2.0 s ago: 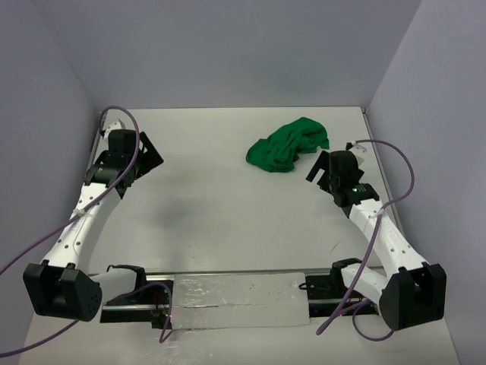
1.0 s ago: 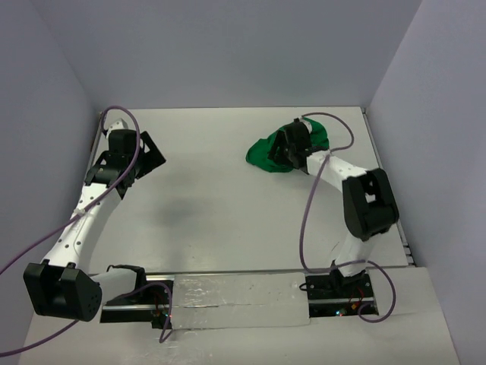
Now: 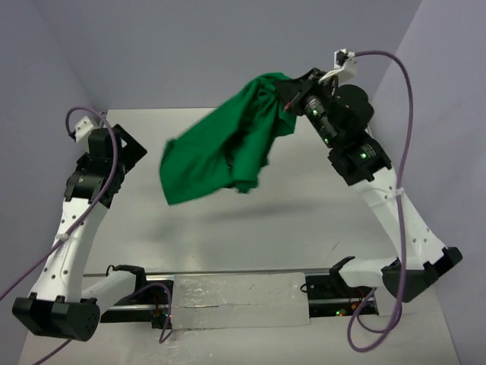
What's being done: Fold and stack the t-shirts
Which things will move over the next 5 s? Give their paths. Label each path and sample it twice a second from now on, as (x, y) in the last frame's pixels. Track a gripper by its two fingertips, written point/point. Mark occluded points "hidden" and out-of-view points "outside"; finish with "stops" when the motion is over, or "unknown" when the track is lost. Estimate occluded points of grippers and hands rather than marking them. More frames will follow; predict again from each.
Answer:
green t-shirt: (226, 144) (268, 184) (270, 186) (270, 186) (274, 179) (265, 150) (262, 165) (262, 165) (263, 167) (265, 168) (247, 135)
robot's left gripper: (116, 167)/(137, 147) (133, 175)/(154, 160) (149, 182)/(169, 169) (146, 182)/(165, 167) (146, 181)/(165, 166) (166, 177)/(184, 167) (226, 195)/(244, 195) (216, 188)/(237, 185) (207, 175)/(220, 168) (230, 174)/(231, 173) (206, 91)/(206, 91)
robot's right gripper: (273, 83)/(274, 83) (272, 160)/(293, 167) (237, 220)/(259, 211) (230, 235)/(243, 227) (232, 200)/(232, 200) (271, 83)/(271, 83) (270, 97)/(270, 97) (278, 97)/(278, 97) (284, 106)/(284, 106) (285, 110)/(286, 110) (298, 70)/(298, 70)

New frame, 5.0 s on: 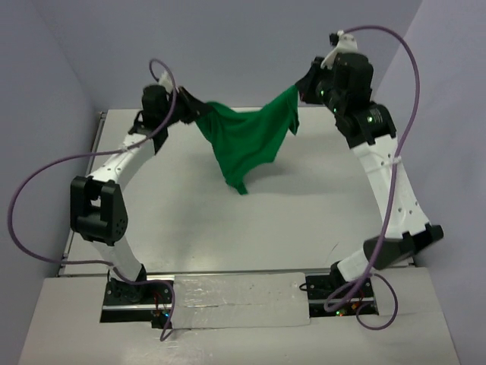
green t-shirt: (248, 137) (237, 109) (269, 181) (270, 192) (270, 191) (271, 189) (273, 189) (273, 189) (273, 189) (274, 188) (267, 182)
robot's left gripper: (212, 107)/(212, 107) (170, 84)/(170, 84) (235, 138)/(244, 135) (217, 145)/(237, 138) (200, 210)/(213, 204) (207, 205)/(220, 199) (223, 202)/(236, 198) (239, 218)/(254, 217) (269, 219)/(283, 218) (266, 218)/(280, 216) (239, 205)/(239, 205)
robot's right gripper: (297, 83)/(298, 83) (333, 75)/(333, 75) (297, 77)/(303, 78) (280, 142)/(305, 147) (251, 237)/(271, 235) (276, 212)/(277, 212) (294, 181)/(314, 189) (295, 203)/(314, 211) (292, 213)/(309, 220) (293, 210)/(307, 217) (302, 192)/(302, 192)

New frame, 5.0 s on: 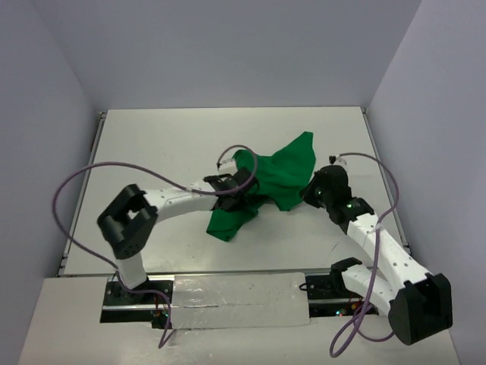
green t-shirt: (267, 182) (256, 163) (245, 143) (254, 123) (253, 150) (252, 157) (252, 157) (252, 157) (252, 157) (252, 153) (250, 149)
robot's left gripper: (239, 205)/(239, 205) (186, 183)/(186, 183) (175, 132)/(175, 132) (156, 129)/(168, 125) (158, 202)/(175, 188) (176, 206)/(188, 187) (186, 189)/(188, 184) (187, 184)/(187, 184) (186, 183)/(186, 183) (183, 170)/(183, 170) (137, 101)/(137, 101)
robot's right gripper: (302, 192)/(302, 192) (330, 153)/(330, 153) (309, 104)/(310, 104) (319, 119)/(320, 120) (314, 193)/(332, 207) (306, 202)/(321, 219) (303, 211)/(313, 231) (303, 207)/(306, 228) (304, 198)/(305, 211) (315, 176)/(315, 176) (382, 116)/(382, 116)

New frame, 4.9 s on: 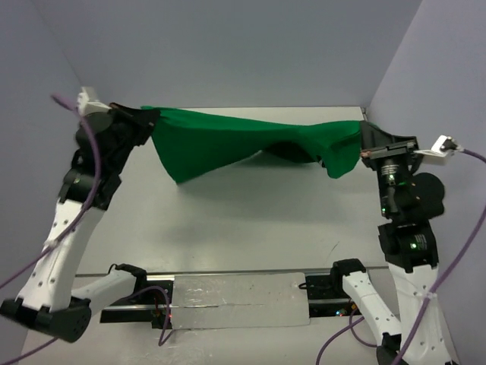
green t-shirt: (247, 138) (260, 177) (260, 202) (240, 195) (225, 187) (222, 189) (222, 194) stops
robot's left gripper: (156, 110)/(156, 110) (106, 93)/(106, 93) (154, 117)/(154, 117) (163, 146)/(163, 146) (153, 130)/(153, 130) (155, 137)/(155, 137) (155, 146)/(155, 146) (143, 165)/(156, 149) (141, 151)/(143, 148) (157, 171)/(161, 167) (158, 168)/(161, 165)
robot's right gripper: (363, 120)/(364, 120) (448, 113)/(448, 113) (375, 88)/(375, 88) (303, 112)/(303, 112) (286, 110)/(286, 110) (287, 138)/(287, 138) (285, 171)/(285, 171) (285, 186)/(295, 193) (288, 172)/(304, 182) stops

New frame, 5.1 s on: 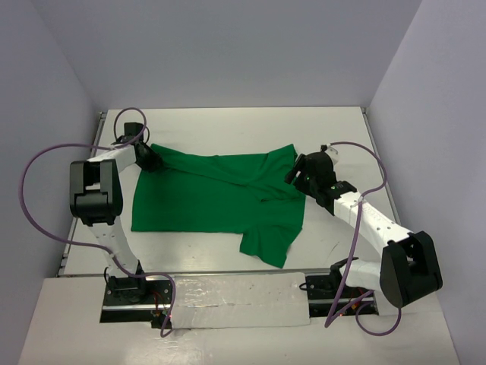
robot's left gripper: (158, 167)/(161, 164) (159, 162)/(159, 161) (156, 159)/(156, 159) (149, 162)/(149, 162) (155, 176)/(163, 167) (160, 167)/(165, 160) (164, 165)/(164, 165) (155, 155)/(155, 155) (155, 189)/(157, 186) (147, 163)/(158, 149) (138, 174)/(149, 159)
robot's right gripper: (287, 176)/(303, 185) (287, 178)/(303, 187) (287, 180)/(303, 189) (288, 180)/(305, 189) (290, 183)/(306, 192) (290, 183)/(306, 192) (290, 184)/(307, 193) (290, 184)/(307, 193) (291, 183)/(307, 192) (291, 168)/(309, 179) (284, 151)/(300, 163)

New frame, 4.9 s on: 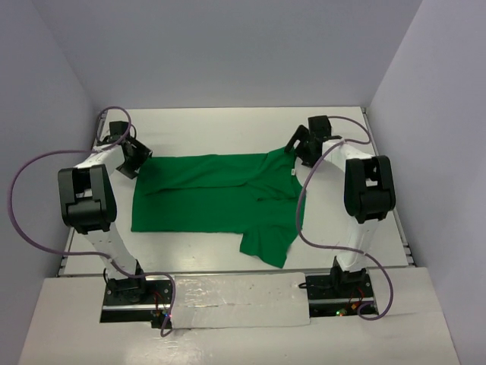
green t-shirt: (222, 198) (222, 197) (221, 199) (220, 194) (220, 193) (220, 193) (220, 193) (236, 190) (244, 189) stops
robot's left gripper: (138, 173)/(149, 159) (146, 167)/(146, 167) (140, 172)/(140, 172) (142, 155)/(143, 153) (127, 157)/(136, 142) (133, 204)/(141, 189) (135, 204)/(143, 189) (139, 201)/(147, 186) (146, 204)/(154, 189) (153, 229)/(160, 216) (162, 228)/(162, 227)
robot's right gripper: (285, 151)/(301, 163) (289, 155)/(292, 157) (298, 158)/(298, 158) (290, 142)/(301, 151) (299, 134)/(316, 149) (289, 199)/(306, 211) (286, 183)/(295, 190) (303, 185)/(303, 185) (307, 163)/(323, 179) (315, 185)/(332, 202) (314, 211)/(330, 230)

